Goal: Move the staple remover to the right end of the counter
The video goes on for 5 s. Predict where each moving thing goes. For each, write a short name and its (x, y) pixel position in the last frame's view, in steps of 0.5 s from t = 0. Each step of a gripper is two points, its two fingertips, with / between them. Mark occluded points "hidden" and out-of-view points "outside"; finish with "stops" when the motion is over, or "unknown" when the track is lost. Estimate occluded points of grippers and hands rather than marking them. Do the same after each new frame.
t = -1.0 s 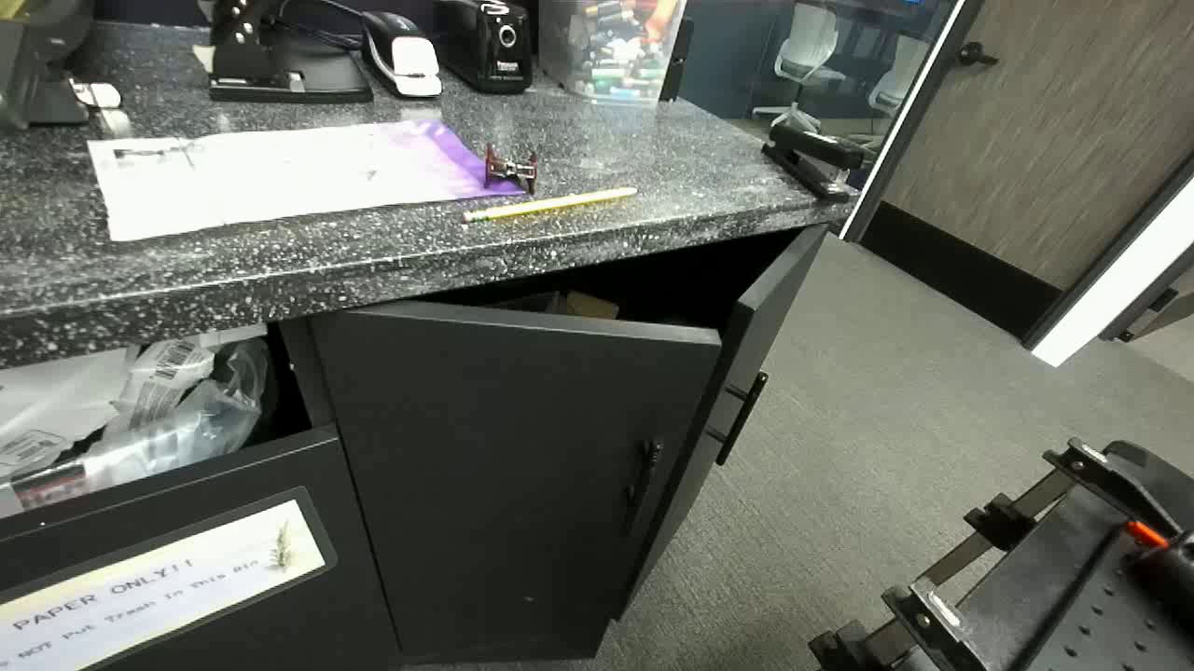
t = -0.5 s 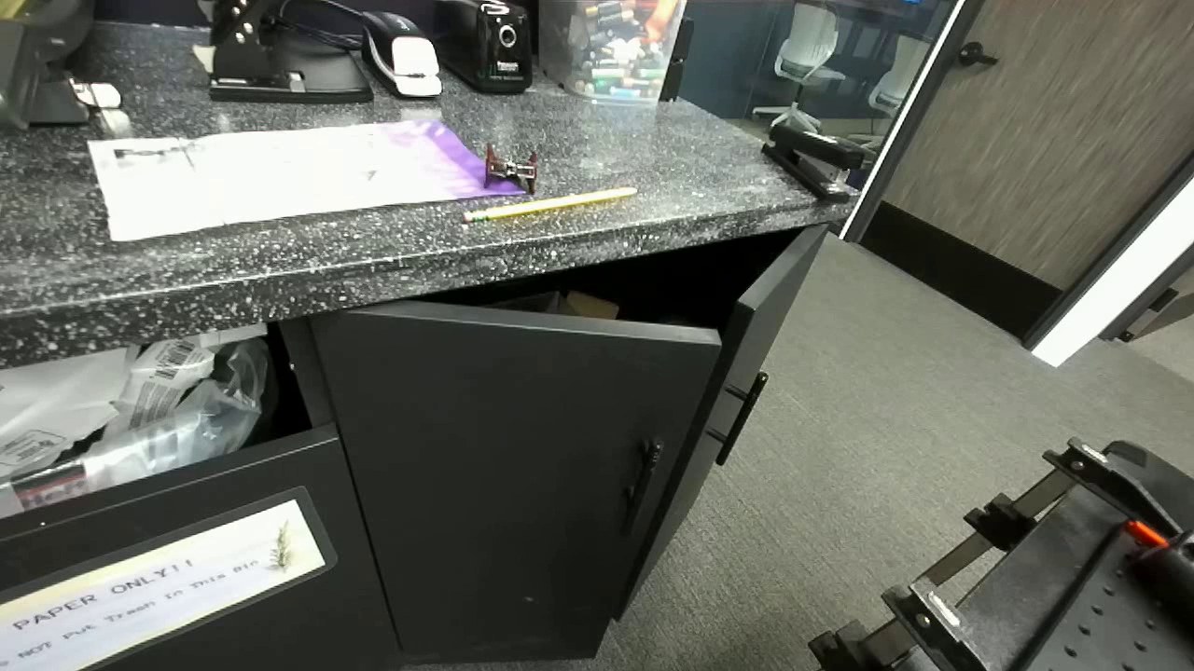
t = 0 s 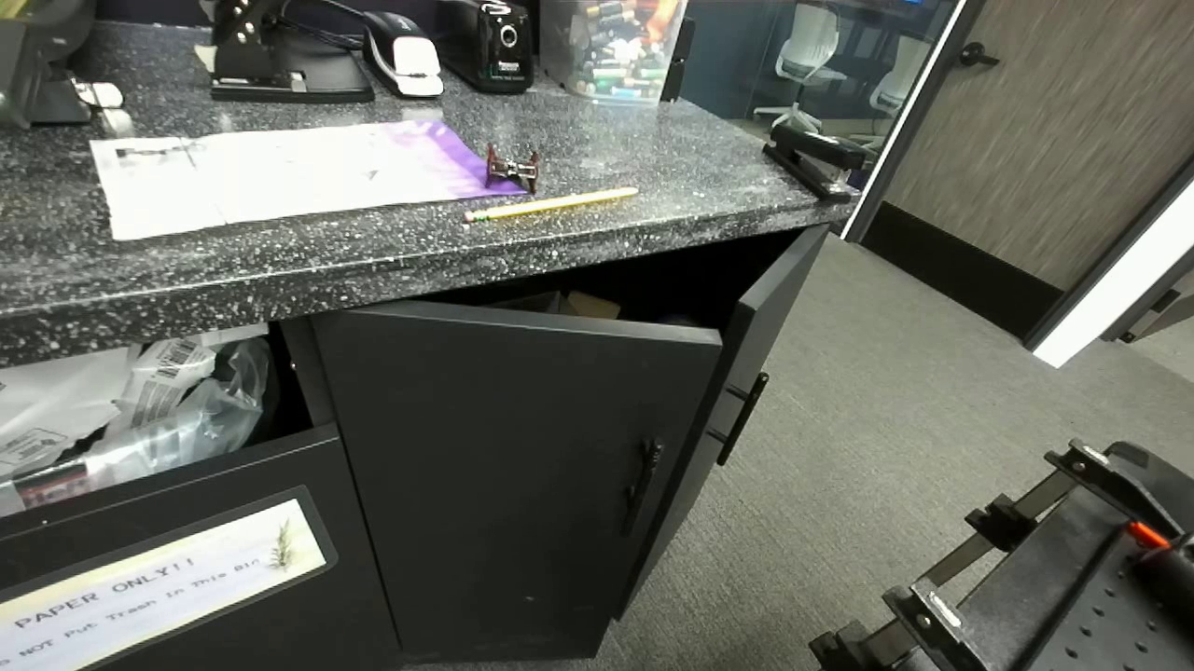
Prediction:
dark red staple remover: (511, 170) (511, 170) (511, 170) (511, 170) (511, 170) (511, 170) (518, 167) (583, 121) (685, 47) (738, 41) (737, 113)
gripper: outside (839, 42)/(730, 25) (678, 106)/(579, 87) (608, 129)/(513, 109) (571, 171)/(478, 156) (543, 186)/(451, 177) (536, 184)/(491, 186) (547, 148)/(517, 151) (687, 13)/(659, 14) (761, 83)/(736, 85) (743, 157)/(719, 159)

